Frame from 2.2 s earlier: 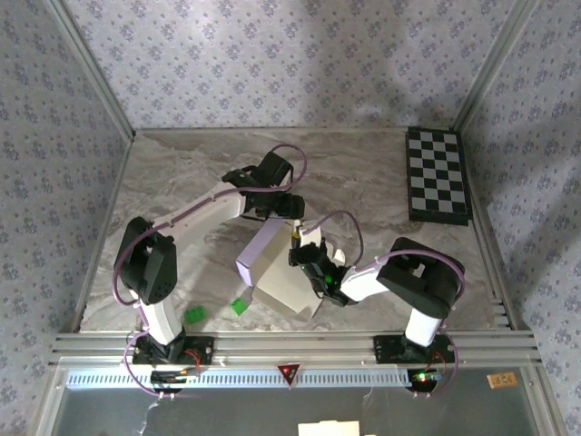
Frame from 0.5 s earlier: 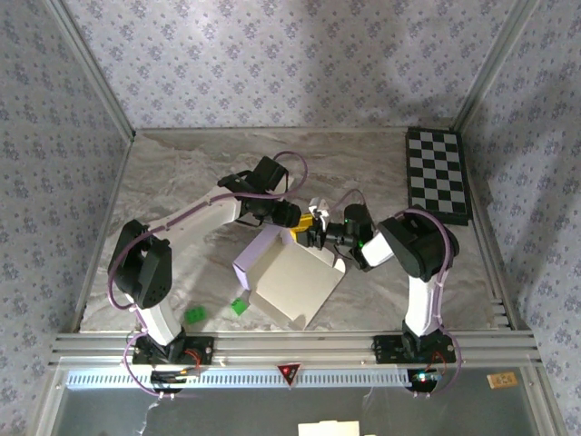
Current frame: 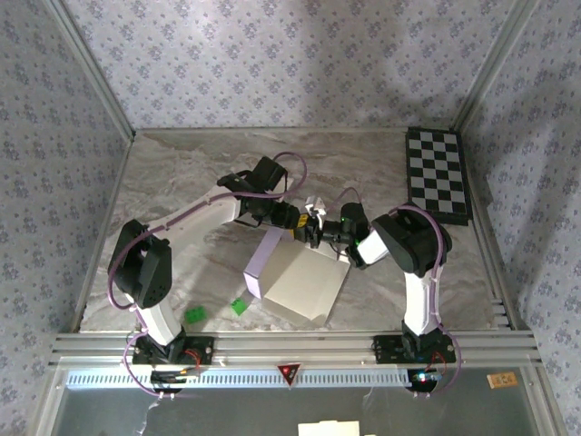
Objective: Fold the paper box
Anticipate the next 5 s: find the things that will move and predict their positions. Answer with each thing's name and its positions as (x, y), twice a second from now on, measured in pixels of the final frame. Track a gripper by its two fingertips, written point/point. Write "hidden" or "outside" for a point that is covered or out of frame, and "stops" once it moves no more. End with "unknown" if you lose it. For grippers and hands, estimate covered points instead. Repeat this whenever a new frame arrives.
purple paper box: (296, 274) (291, 274) (291, 272) (291, 270) (290, 269) (289, 267) (280, 261) (272, 254) (265, 248) (268, 247) (282, 238)
robot's left gripper: (278, 219)/(294, 222) (276, 219)/(298, 223) (271, 221)/(296, 225) (262, 222)/(287, 229) (258, 230)/(281, 242) (258, 231)/(280, 242) (239, 230)/(259, 235) (231, 233)/(248, 233) (230, 232)/(245, 231) (231, 232)/(245, 230) (213, 214)/(235, 212)
robot's right gripper: (287, 226)/(288, 223) (288, 222)/(289, 222) (292, 221)/(292, 220) (296, 227)/(304, 218) (306, 240)/(316, 229) (318, 251)/(332, 243) (331, 258)/(347, 259) (320, 261)/(332, 267) (305, 261)/(314, 266) (304, 261)/(307, 262) (318, 240)/(318, 240)

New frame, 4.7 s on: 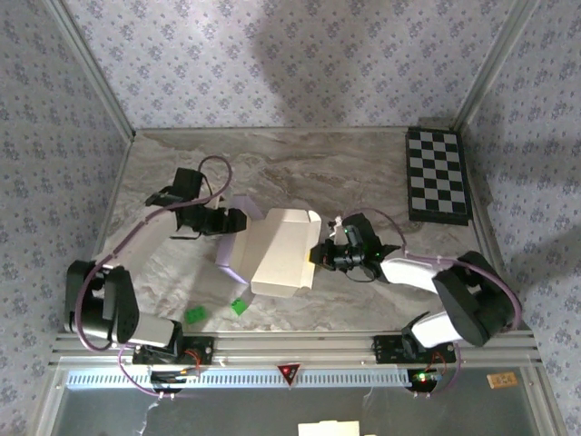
purple paper box: (270, 246) (290, 233) (290, 232) (291, 231) (291, 231) (293, 230) (295, 230) stops
robot's left gripper: (228, 228)/(245, 226) (205, 208)/(229, 207) (203, 208)/(228, 207) (208, 211)/(231, 210) (209, 210)/(232, 209) (210, 210)/(232, 209) (213, 211)/(234, 211) (227, 212)/(245, 213) (238, 215)/(255, 216) (249, 207)/(263, 209) (251, 203)/(266, 206)
robot's right gripper: (307, 258)/(308, 259) (330, 232)/(330, 232) (335, 220)/(335, 220) (311, 203)/(311, 203) (302, 193)/(302, 193) (302, 194)/(302, 194) (302, 198)/(301, 181) (327, 193)/(340, 177) (346, 212)/(359, 206) (335, 209)/(344, 202) (336, 209)/(341, 205)

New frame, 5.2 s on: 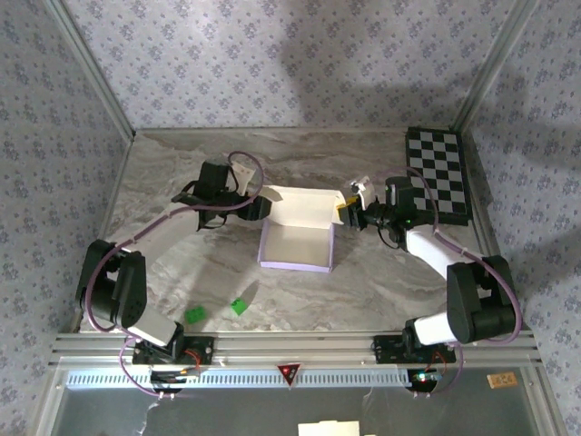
purple paper box: (298, 228) (300, 223) (300, 223) (296, 218) (293, 214) (287, 212) (283, 212) (280, 219) (278, 221) (282, 213) (284, 209)
robot's left gripper: (253, 200)/(269, 205) (256, 201)/(263, 204) (261, 203)/(262, 204) (254, 198)/(256, 198) (253, 195)/(254, 195) (250, 189)/(251, 189) (249, 189)/(250, 189) (245, 197)/(246, 197) (240, 205)/(241, 205) (238, 207)/(239, 207) (239, 186)/(241, 186)
robot's right gripper: (336, 209)/(341, 205) (338, 207)/(339, 206) (332, 200)/(333, 200) (326, 194)/(327, 194) (325, 191)/(326, 191) (320, 191)/(320, 191) (317, 193)/(318, 193) (314, 201)/(315, 201) (315, 211)/(322, 211) (321, 220)/(330, 219) (337, 203)/(350, 201)

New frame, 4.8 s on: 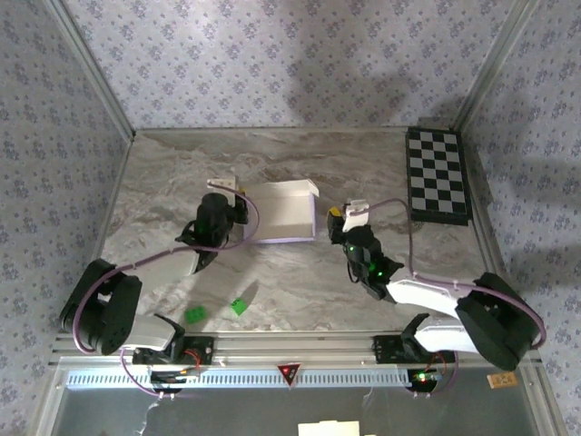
purple paper box: (281, 213) (289, 204) (288, 203) (287, 202) (286, 199) (283, 200) (281, 204) (280, 210) (278, 215) (275, 215) (271, 216)
robot's left gripper: (239, 192)/(240, 192) (240, 191)/(249, 193) (236, 178)/(247, 179) (243, 185)/(249, 186) (247, 183)/(248, 183) (245, 180)/(246, 180) (246, 180)/(247, 180) (246, 187)/(247, 187) (245, 202)/(246, 202) (240, 224)/(245, 224) (225, 230)/(242, 232)
robot's right gripper: (335, 209)/(345, 208) (331, 198)/(343, 195) (325, 181)/(337, 175) (317, 169)/(324, 165) (318, 169)/(318, 169) (316, 171)/(316, 171) (315, 175)/(315, 175) (315, 184)/(315, 184) (313, 201)/(314, 201) (307, 216)/(307, 216) (305, 221)/(305, 221)

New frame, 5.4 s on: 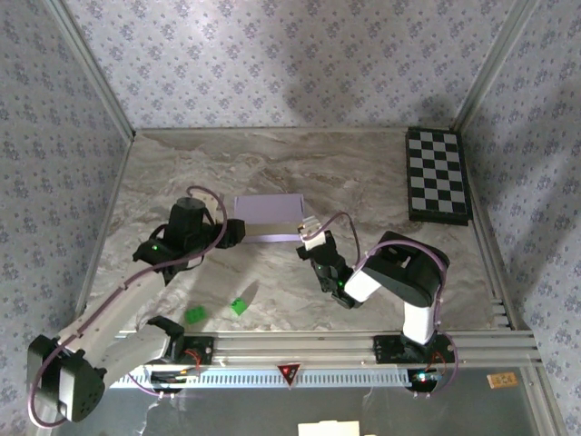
purple paper box: (269, 217) (276, 217) (278, 217) (279, 219) (280, 220) (279, 220) (279, 220) (282, 222) (287, 236) (291, 246) (291, 246)
robot's left gripper: (218, 223)/(240, 224) (220, 212)/(241, 211) (227, 219)/(242, 217) (232, 225)/(244, 224) (234, 231)/(246, 230) (233, 216)/(247, 213) (245, 225)/(250, 224) (249, 232)/(252, 231) (254, 258)/(264, 257) (252, 220)/(266, 222) (269, 209)/(281, 212)
robot's right gripper: (306, 223)/(306, 222) (304, 235)/(315, 228) (305, 241)/(318, 232) (319, 220)/(333, 216) (315, 219)/(328, 219) (306, 225)/(317, 227) (307, 228)/(313, 229) (316, 227)/(316, 227) (322, 245)/(330, 245) (317, 238)/(331, 232) (312, 252)/(323, 239)

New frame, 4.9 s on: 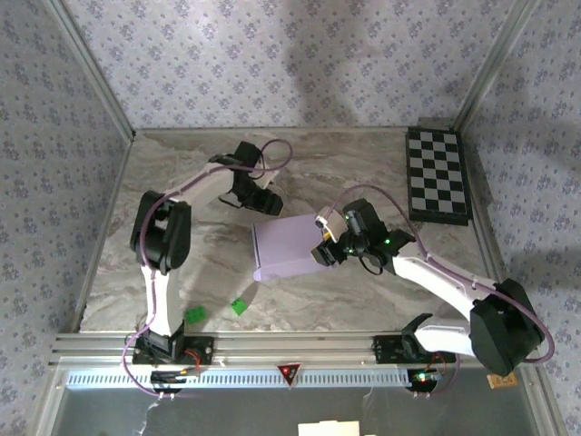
purple paper box: (291, 246) (291, 246) (291, 245) (290, 242) (290, 235) (291, 224) (291, 224) (291, 224) (299, 239) (303, 248) (303, 248)
robot's left gripper: (266, 210)/(278, 213) (274, 213)/(284, 216) (275, 216)/(283, 218) (275, 215)/(283, 218) (276, 211)/(284, 214) (274, 213)/(282, 215) (274, 212)/(282, 215) (270, 214)/(279, 216) (243, 203)/(254, 206) (235, 211)/(248, 215) (251, 214)/(265, 225)
robot's right gripper: (313, 251)/(324, 238) (313, 253)/(323, 238) (311, 260)/(318, 244) (301, 287)/(301, 255) (296, 268)/(293, 236) (292, 234)/(288, 209) (292, 232)/(287, 212) (293, 222)/(291, 211) (299, 236)/(299, 225) (303, 247)/(304, 230) (303, 236)/(308, 214)

